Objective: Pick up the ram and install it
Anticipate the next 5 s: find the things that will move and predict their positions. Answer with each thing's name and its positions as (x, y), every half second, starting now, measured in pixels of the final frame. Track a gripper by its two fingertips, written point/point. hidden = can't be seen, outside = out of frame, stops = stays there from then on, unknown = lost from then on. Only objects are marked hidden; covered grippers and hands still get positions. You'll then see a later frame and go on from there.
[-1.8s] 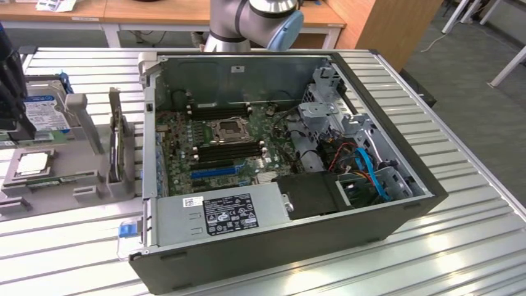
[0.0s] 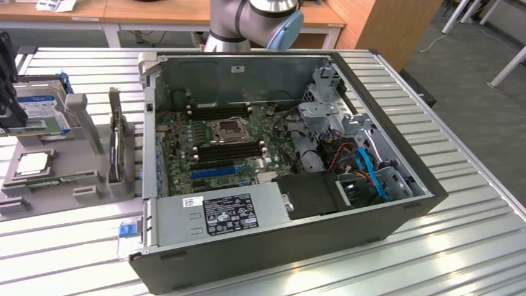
green RAM stick: (4, 127) (2, 125) (1, 122) (0, 119) (0, 117) stops
gripper: (21, 122)/(21, 123) (19, 119)/(19, 120) (17, 116)/(17, 117) (15, 113)/(15, 114) (14, 111)/(14, 112) (14, 111)/(13, 112) (13, 111)/(13, 112) (13, 109)/(12, 110) (12, 109)/(12, 110) (14, 109)/(14, 110) (19, 109)/(19, 110)

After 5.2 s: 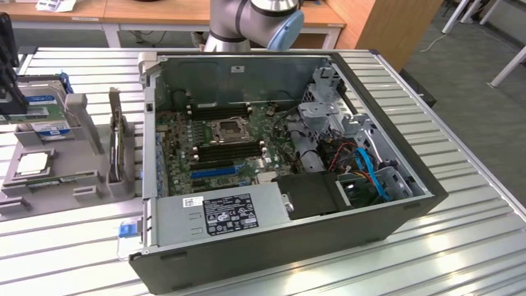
green RAM stick: (2, 114) (8, 114) (13, 114) (18, 114) (23, 114) (28, 113) (34, 113) (40, 113) (46, 113) (52, 112) (58, 112)
gripper: (21, 109)/(21, 110) (28, 109)/(28, 110) (35, 108)/(34, 109) (42, 108)/(41, 109) (49, 108)/(49, 109) (56, 107)/(55, 108) (62, 107)/(62, 108) (68, 107)/(68, 108) (73, 106)/(72, 107) (76, 106)/(76, 107) (83, 106)/(83, 107)

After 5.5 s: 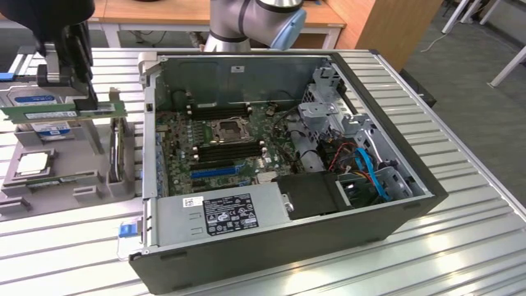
green RAM stick: (65, 112) (72, 111) (79, 111) (85, 111) (93, 110) (101, 110) (108, 109) (115, 109) (123, 108) (130, 108) (138, 107)
gripper: (90, 106)/(90, 107) (97, 105)/(97, 106) (103, 105)/(103, 106) (110, 105)/(110, 106) (116, 104)/(116, 105) (123, 104)/(123, 105) (130, 104)/(130, 105) (137, 103)/(137, 104) (145, 103)/(145, 104) (152, 103)/(152, 103) (159, 102)/(159, 103)

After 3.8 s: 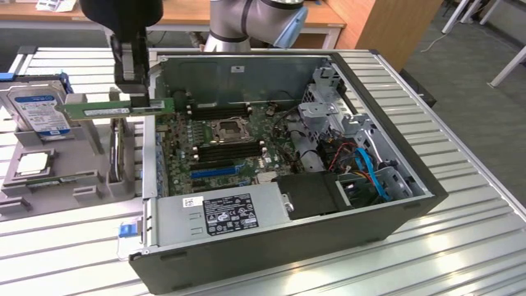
green RAM stick: (120, 109) (127, 108) (135, 108) (142, 107) (150, 107) (156, 107) (162, 106) (168, 106) (175, 105) (181, 105) (187, 105)
gripper: (142, 103)/(142, 104) (149, 103)/(149, 104) (156, 102)/(156, 103) (163, 102)/(163, 103) (169, 102)/(169, 103) (176, 101)/(176, 102) (182, 101)/(182, 102) (187, 101)/(188, 102) (194, 100)/(194, 101) (199, 100)/(199, 101) (205, 100)/(205, 101)

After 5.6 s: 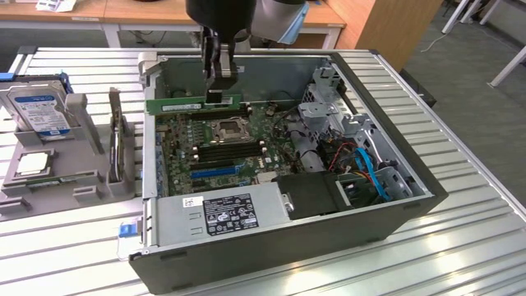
green RAM stick: (194, 104) (200, 104) (205, 104) (211, 104) (217, 104) (222, 104) (228, 104) (231, 104) stops
gripper: (212, 99)/(212, 100) (218, 99)/(218, 100) (223, 99)/(223, 100) (229, 99)/(229, 99) (234, 98)/(235, 99) (239, 98)/(240, 99) (244, 98)/(245, 99) (249, 98)/(249, 98) stops

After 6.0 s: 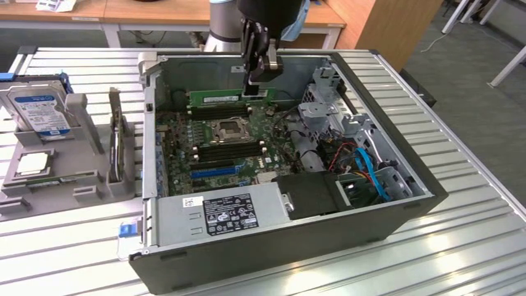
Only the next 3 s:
green RAM stick: (232, 98) (231, 95) (230, 93) (230, 90) (229, 88) (229, 86) (229, 84)
gripper: (249, 92)/(249, 93) (248, 90)/(248, 91) (247, 88)/(247, 88) (246, 85)/(246, 86) (245, 83)/(245, 83) (244, 80)/(245, 81) (244, 79)/(244, 79)

